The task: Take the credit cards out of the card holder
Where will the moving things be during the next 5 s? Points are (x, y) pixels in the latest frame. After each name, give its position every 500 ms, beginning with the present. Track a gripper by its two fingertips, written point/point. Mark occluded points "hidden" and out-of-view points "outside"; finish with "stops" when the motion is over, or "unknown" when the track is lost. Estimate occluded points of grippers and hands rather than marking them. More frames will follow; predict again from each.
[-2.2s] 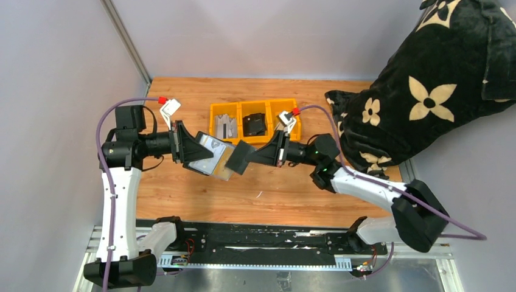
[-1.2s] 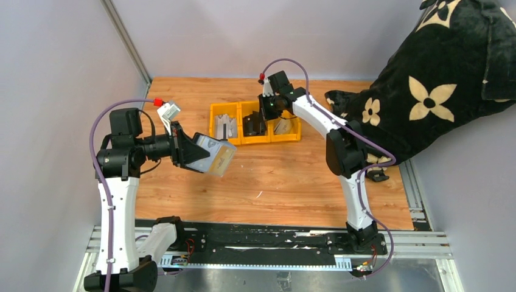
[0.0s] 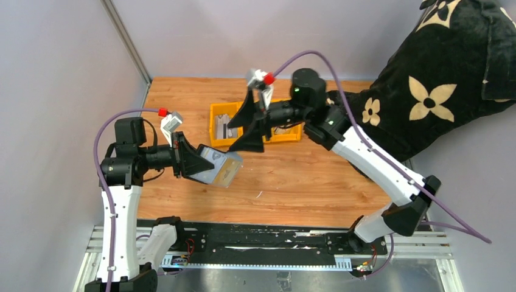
gold credit card: (228, 172) (229, 183) (234, 179) (230, 181) (228, 184) (227, 185) (222, 179) (214, 169) (215, 171) (215, 169) (214, 164)
robot's left gripper: (214, 165)/(214, 165) (215, 172)/(216, 173) (215, 164)/(216, 180) (214, 163)/(215, 166) (215, 171)/(215, 172) (213, 165)/(217, 183) (214, 166)/(217, 183) (217, 173)/(217, 177) (215, 169)/(216, 172) (212, 166)/(214, 168) (210, 164)/(213, 165)
robot's right gripper: (229, 149)/(226, 128) (217, 172)/(217, 167) (223, 163)/(223, 163) (224, 164)/(224, 164) (216, 165)/(217, 159) (220, 171)/(220, 170) (217, 156)/(217, 156) (222, 148)/(222, 148) (222, 153)/(224, 144) (225, 174)/(226, 152) (216, 175)/(219, 151)

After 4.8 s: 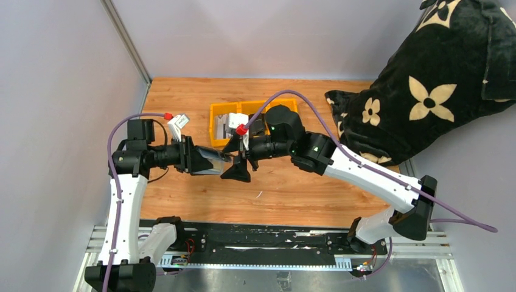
black card holder with clear sleeves: (212, 161) (209, 160) (214, 153) (216, 145) (219, 138) (218, 136) (213, 136) (213, 149) (215, 156) stops
gold credit card: (214, 164) (214, 164) (212, 159) (210, 153) (210, 146) (209, 144) (203, 142) (203, 152) (206, 158) stops
robot's left gripper: (210, 164)/(213, 165) (212, 165)/(214, 166) (210, 162)/(217, 169) (209, 154)/(215, 160) (211, 141)/(213, 143) (212, 142)/(213, 142) (206, 137)/(209, 138) (203, 151)/(207, 153) (209, 156)/(212, 158) stops
robot's right gripper: (220, 177)/(222, 153) (216, 156)/(218, 148) (225, 146)/(225, 146) (228, 141)/(228, 141) (230, 131)/(230, 131) (227, 130)/(228, 130) (239, 127)/(247, 124) (225, 138)/(231, 132) (217, 162)/(219, 159) (216, 163)/(218, 162) (214, 164)/(214, 164)

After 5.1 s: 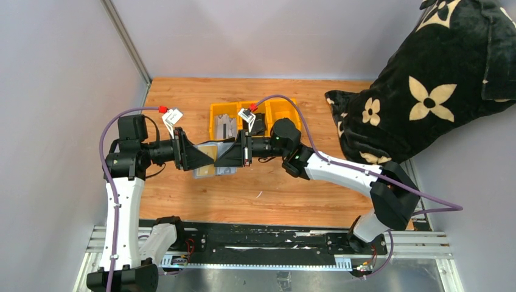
gold credit card: (206, 161) (205, 161) (213, 162) (212, 162) (213, 163) (213, 164) (212, 163) (211, 163) (209, 162) (216, 164) (216, 165)
robot's right gripper: (214, 164)/(214, 164) (214, 163)/(214, 163) (224, 165)/(224, 165) (222, 165)/(223, 164) (224, 161)/(225, 160) (230, 158)/(229, 157) (225, 159)/(225, 157) (219, 160)/(219, 160) (218, 158)/(218, 158) (226, 161)/(226, 161) (230, 162)/(229, 161)

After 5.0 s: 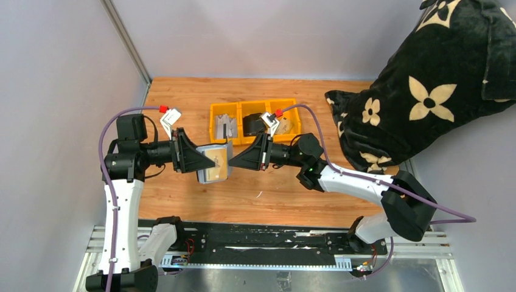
black card holder with clear sleeves: (214, 162) (218, 161) (218, 161) (219, 163) (224, 164) stops
gold credit card: (216, 165) (215, 165) (214, 164) (219, 165) (224, 165) (226, 165) (227, 166) (246, 154) (279, 126) (285, 119) (282, 125)
robot's right gripper: (229, 162)/(229, 161) (225, 162)/(224, 161) (221, 162)/(221, 162) (227, 161)/(227, 161) (232, 162)/(232, 162) (235, 161)/(235, 161) (230, 160)/(230, 160) (244, 156)/(244, 156) (291, 108)/(291, 108) (287, 110)/(287, 110) (281, 114)/(284, 114)

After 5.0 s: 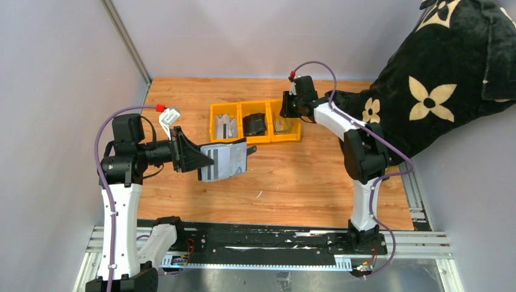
black card holder with clear sleeves: (223, 161) (223, 161) (223, 165) (223, 168) (223, 167) (223, 166) (227, 166) (224, 164) (211, 163) (206, 158) (211, 163)
robot's left gripper: (212, 158)/(214, 161) (212, 158)/(213, 162) (213, 163)/(214, 168) (213, 165)/(214, 170) (211, 165)/(214, 172) (211, 164)/(214, 171) (213, 166)/(215, 176) (209, 161)/(217, 181) (198, 154)/(214, 175) (189, 148)/(208, 166) (189, 150)/(205, 168)
robot's right gripper: (280, 113)/(286, 113) (257, 98)/(267, 88) (235, 158)/(231, 139) (233, 165)/(232, 158) (228, 159)/(228, 159) (229, 158)/(229, 158) (228, 157)/(228, 157) (223, 153)/(223, 153) (210, 154)/(211, 154) (211, 151)/(211, 151) (219, 159)/(219, 158)

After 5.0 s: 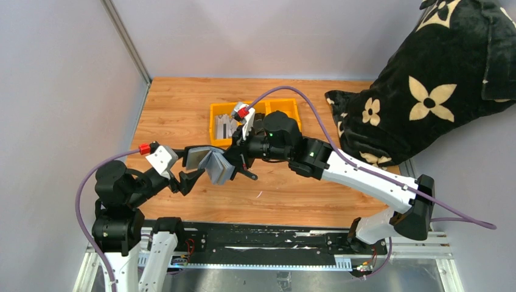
black card holder with clear sleeves: (211, 163) (213, 172) (216, 177) (216, 177) (216, 176) (218, 178) (219, 186) (221, 181) (218, 172) (216, 163) (214, 156)
robot's left gripper: (189, 150)/(205, 168) (196, 159)/(203, 168) (206, 170)/(207, 172) (204, 167)/(205, 169) (206, 168)/(207, 171) (210, 171)/(211, 174) (211, 167)/(216, 182) (216, 176)/(216, 182) (212, 166)/(213, 167) (206, 155)/(208, 156) (211, 154)/(212, 155)
robot's right gripper: (219, 159)/(219, 159) (218, 165)/(218, 164) (224, 171)/(224, 171) (229, 163)/(234, 146) (219, 170)/(221, 149) (222, 179)/(221, 174) (224, 186)/(223, 182) (228, 183)/(226, 179) (226, 173)/(225, 158) (216, 151)/(219, 146) (215, 157)/(216, 153)

